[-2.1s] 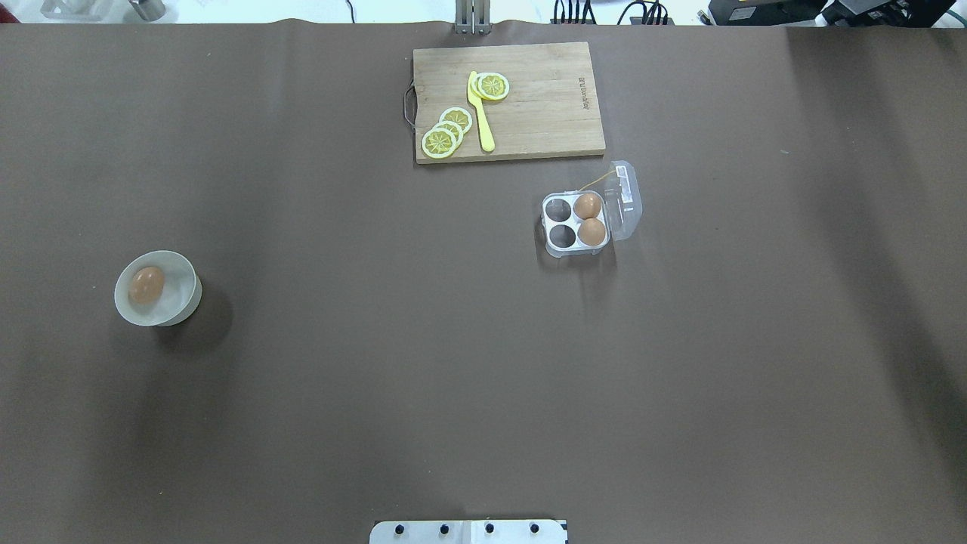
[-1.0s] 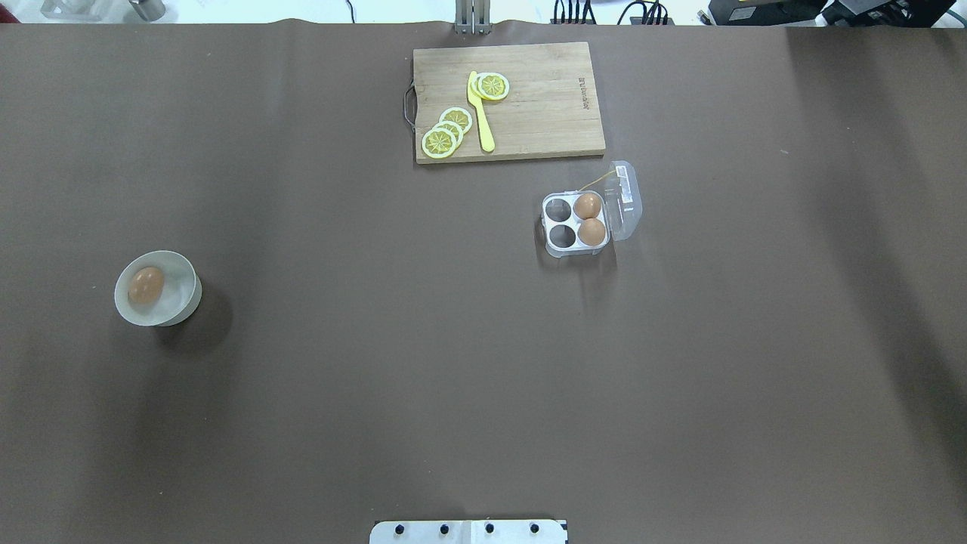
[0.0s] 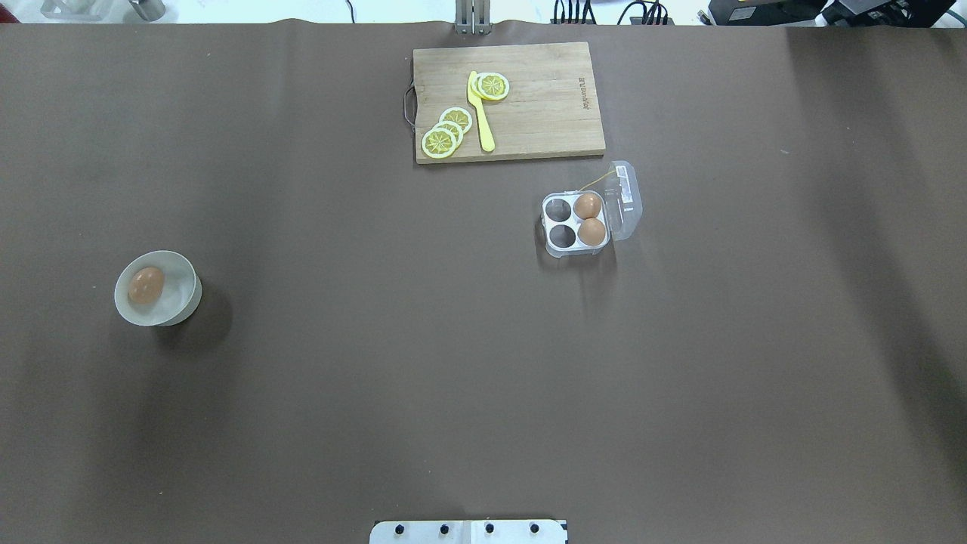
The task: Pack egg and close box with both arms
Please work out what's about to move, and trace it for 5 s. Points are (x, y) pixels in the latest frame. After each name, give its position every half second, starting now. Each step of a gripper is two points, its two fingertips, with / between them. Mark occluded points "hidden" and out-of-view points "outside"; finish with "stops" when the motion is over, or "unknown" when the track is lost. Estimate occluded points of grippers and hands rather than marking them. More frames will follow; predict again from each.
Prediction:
robot's left gripper: outside outside outside outside/(35, 137) (59, 188)/(119, 192) (95, 231)/(154, 236) (115, 253)/(166, 260) (124, 268)/(173, 276) (130, 277)/(176, 285) stops

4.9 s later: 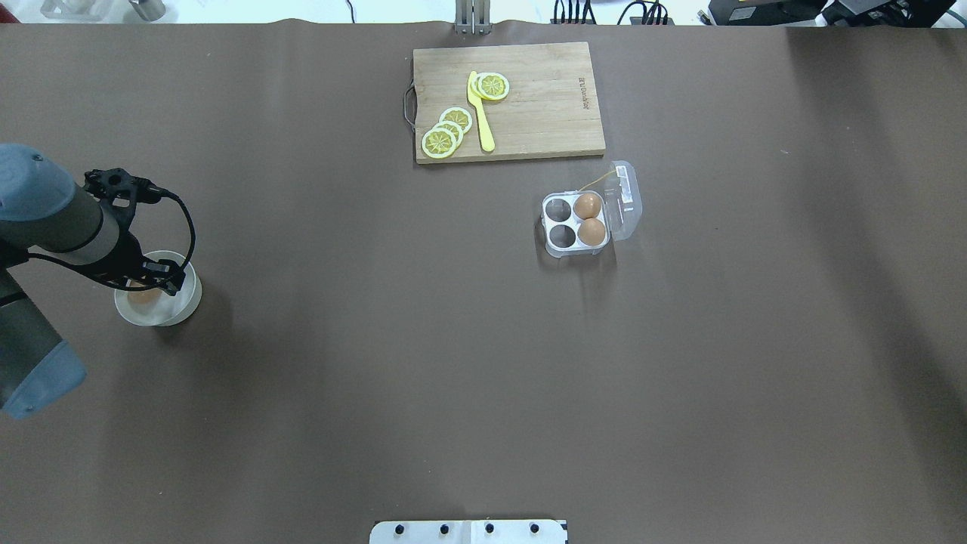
brown egg: (145, 286) (146, 286) (150, 287) (153, 286) (157, 285) (161, 284) (163, 284) (165, 284) (154, 289) (143, 295) (137, 295)
robot's left gripper: (128, 281)/(174, 290) (130, 281)/(177, 289) (135, 283)/(181, 292) (139, 281)/(185, 290) (145, 280)/(186, 288) (149, 281)/(185, 288) (149, 281)/(185, 288) (153, 281)/(184, 287) (155, 280)/(182, 287) (143, 286)/(171, 292) (126, 294)/(154, 301)

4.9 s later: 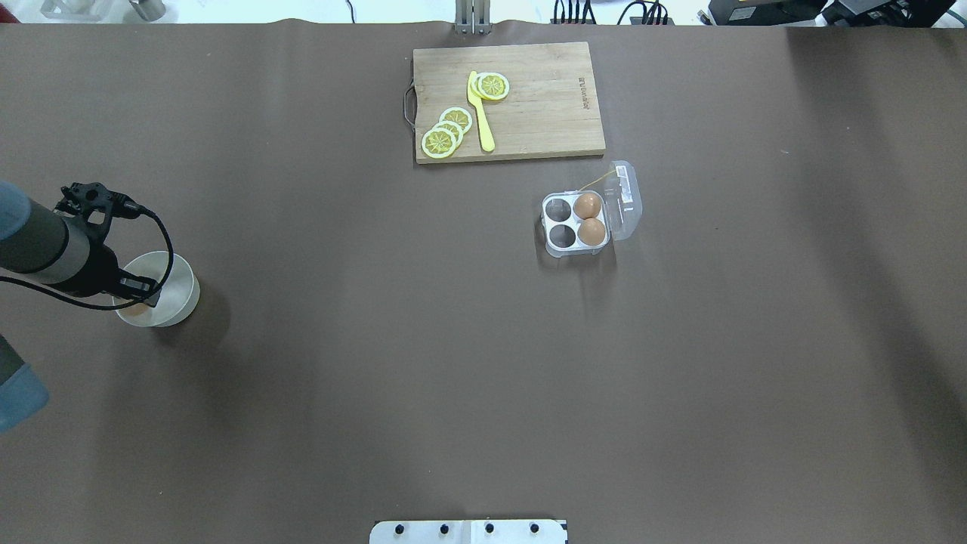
brown egg: (135, 299) (151, 277) (226, 248) (343, 216) (441, 194) (514, 182) (554, 191) (563, 193) (568, 211) (568, 215) hidden
robot's left gripper: (127, 294)/(155, 301) (131, 283)/(158, 290) (205, 228)/(233, 230) (327, 197)/(355, 195) (436, 203)/(463, 199) (502, 188)/(529, 183) (542, 196)/(569, 192) (551, 197)/(579, 194) (553, 212)/(581, 209) (554, 213)/(582, 210) (545, 208)/(589, 203)

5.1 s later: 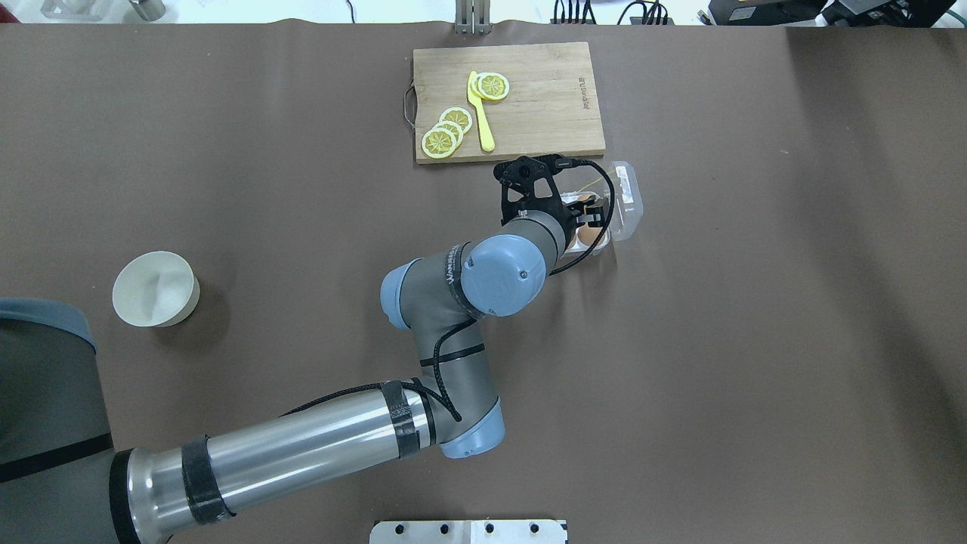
robot's left gripper: (545, 206)/(590, 201) (513, 189)/(567, 181) (415, 173)/(475, 162) (341, 145)/(405, 126) (320, 141)/(384, 122) (314, 140)/(377, 122) (294, 132)/(357, 115) (269, 130)/(332, 113) (243, 134)/(306, 117) (107, 108)/(177, 108) outside
robot's right gripper: outside (952, 195)/outside (870, 191)/(925, 204) (772, 200)/(817, 211) (699, 205)/(700, 206) (655, 203)/(655, 203) (589, 195)/(589, 195) (544, 186)/(546, 187) (563, 151)/(597, 168) (685, 130)/(745, 140) (828, 149)/(893, 141)

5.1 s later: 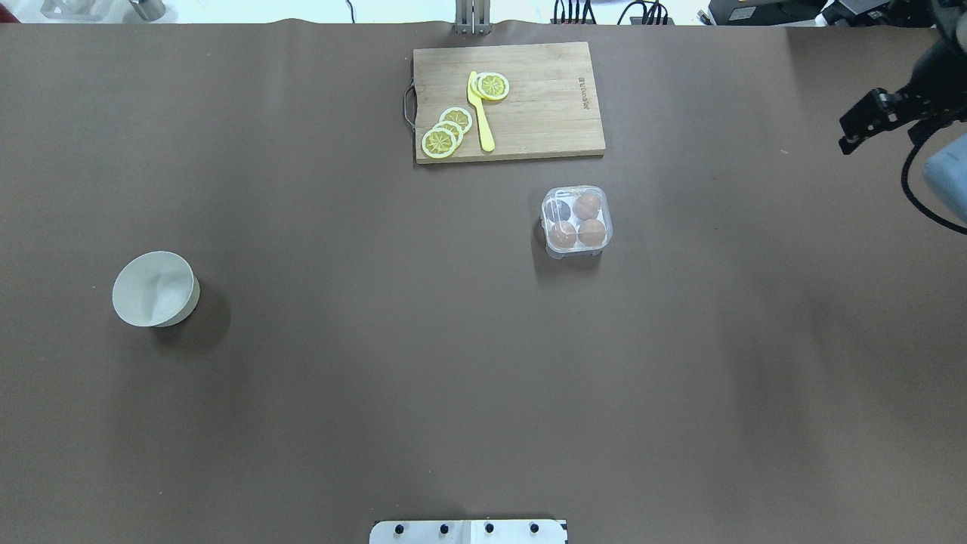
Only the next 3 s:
robot's right gripper: (844, 152)/(909, 144) outside outside outside stops

